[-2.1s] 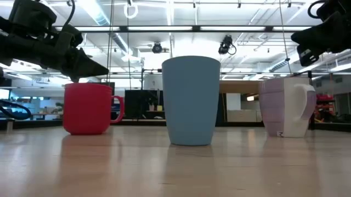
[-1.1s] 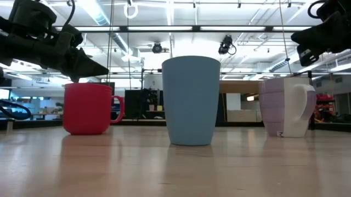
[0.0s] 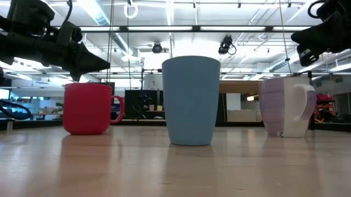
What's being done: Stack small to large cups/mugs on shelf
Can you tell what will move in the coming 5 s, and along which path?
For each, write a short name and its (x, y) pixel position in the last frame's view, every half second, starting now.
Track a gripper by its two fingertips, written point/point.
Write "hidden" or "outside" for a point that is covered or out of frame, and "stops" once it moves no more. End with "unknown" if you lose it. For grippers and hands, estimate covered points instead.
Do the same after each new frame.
red mug: (89, 108) (89, 108) (89, 108) (89, 108) (89, 108) (93, 108) (112, 108) (125, 109) stops
robot's left gripper: (110, 67)/(111, 66) (112, 56)/(112, 54) outside (113, 17)/(113, 15) (70, 72)/(71, 71) (65, 86)/(68, 83) (71, 97)/(77, 94) (89, 91)/(94, 85) (110, 90)/(116, 86) (116, 104)/(120, 101) (124, 102)/(127, 99)
robot's right gripper: (292, 38)/(291, 39) (290, 11)/(289, 12) outside outside outside (223, 27)/(223, 30) (224, 39)/(224, 42) (216, 42)/(216, 45) (194, 62)/(194, 64) (167, 56)/(167, 56) (145, 79)/(145, 79)

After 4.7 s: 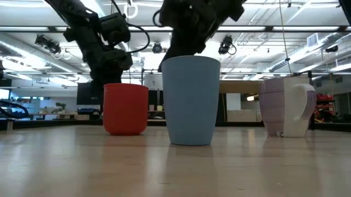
red mug: (126, 109) (129, 108) (136, 108) (142, 109) (147, 109) (151, 110) (152, 110) (152, 110) (151, 110) (149, 109) (147, 109)
robot's left gripper: (120, 105)/(122, 102) (125, 101)/(128, 98) (122, 102)/(124, 98) (118, 100)/(119, 96) (122, 102)/(123, 99) (123, 103)/(125, 100) (129, 100)/(130, 97) (132, 102)/(134, 99) (131, 111)/(132, 107) (126, 111)/(127, 106) (123, 108)/(123, 102)
robot's right gripper: (160, 69)/(160, 70) (144, 88)/(144, 88) (147, 88)/(147, 88) (152, 93)/(152, 93) (163, 69)/(163, 69) (180, 84)/(180, 84) (178, 91)/(178, 91) (178, 90)/(178, 90) (175, 92)/(175, 92) (183, 95)/(183, 95) (180, 88)/(180, 88)

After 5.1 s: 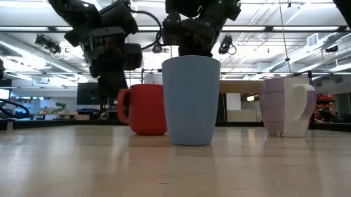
red mug: (147, 109) (151, 108) (157, 110) (159, 111) (159, 111) (160, 111) (160, 111) (160, 111) hidden hidden hidden
robot's left gripper: (128, 104)/(128, 98) (134, 99)/(135, 91) (135, 98)/(135, 90) (137, 96)/(138, 88) (139, 72)/(143, 67) (145, 93)/(150, 88) (147, 93)/(152, 87) (146, 103)/(152, 98) (157, 99)/(162, 96) (166, 95)/(167, 95) (184, 58)/(184, 58)
robot's right gripper: (178, 88)/(178, 88) (175, 89)/(175, 89) (176, 89)/(176, 89) (178, 70)/(178, 70) (204, 33)/(204, 34) (225, 41)/(225, 42) (241, 65)/(241, 65) (245, 67)/(246, 68) (245, 76)/(246, 77) stops

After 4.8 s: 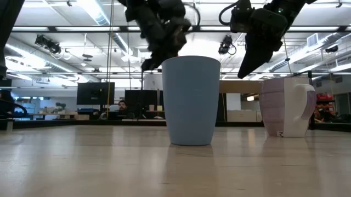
red mug: hidden (200, 42) (199, 50) (197, 56) (195, 59) (195, 63) (196, 66) stops
robot's left gripper: (180, 75)/(180, 75) (187, 41)/(187, 41) (185, 45)/(185, 45) (186, 53)/(186, 53) (186, 55)/(186, 55) (187, 61)/(187, 61) (189, 61)/(190, 61) (189, 62)/(192, 59) (179, 53)/(183, 50) (170, 65)/(173, 64) (179, 67)/(182, 65)
robot's right gripper: (240, 77)/(240, 78) (245, 63)/(245, 64) (238, 57)/(238, 58) (218, 54)/(218, 54) (211, 66)/(211, 66) (211, 69)/(211, 69) (211, 69)/(211, 69) (213, 71)/(213, 71) (215, 69)/(215, 69) (220, 64)/(220, 64) (217, 64)/(217, 64)

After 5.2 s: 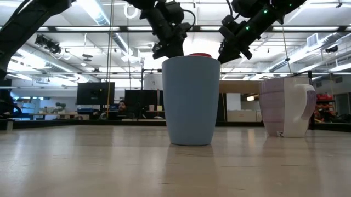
robot's left gripper: (182, 65)/(184, 63) (184, 65)/(187, 63) (174, 69)/(176, 67) (154, 66)/(156, 65) (150, 45)/(152, 43) (143, 16)/(145, 13) (167, 30)/(171, 26) (167, 55)/(173, 51) (182, 65)/(192, 59) (171, 69)/(179, 64) (165, 77)/(175, 73)
robot's right gripper: (216, 64)/(216, 64) (216, 64)/(216, 64) (223, 69)/(223, 69) (236, 43)/(236, 43) (254, 28)/(254, 29) (268, 16)/(268, 16) (282, 14)/(282, 17) (295, 39)/(294, 42) (296, 39)/(293, 43) (292, 44)/(289, 48) (290, 45)/(287, 48)

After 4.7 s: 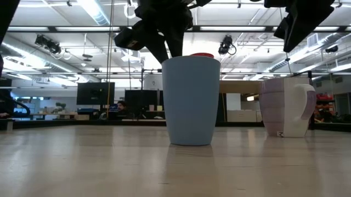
tall blue cup: (191, 100) (191, 100) (192, 99) (209, 76) (233, 21) (217, 33) (219, 37) (217, 41) (215, 45) (218, 80) (222, 82)
robot's left gripper: (168, 70)/(177, 65) (167, 82)/(176, 78) (172, 82)/(176, 80) (188, 69)/(188, 69) (212, 22)/(212, 22) (202, 33)/(202, 33) (206, 37)/(206, 37) (203, 40)/(203, 40) (202, 42)/(202, 42) (205, 71)/(206, 71) (209, 75)/(209, 75)
robot's right gripper: (291, 48)/(287, 52) (291, 43)/(287, 47) (289, 42)/(285, 46) (287, 28)/(283, 32) (277, 25)/(275, 28) (253, 41)/(253, 42) (245, 46)/(246, 46) (253, 49)/(253, 49) (274, 35)/(274, 35) (298, 33)/(298, 33) (306, 60)/(306, 60)

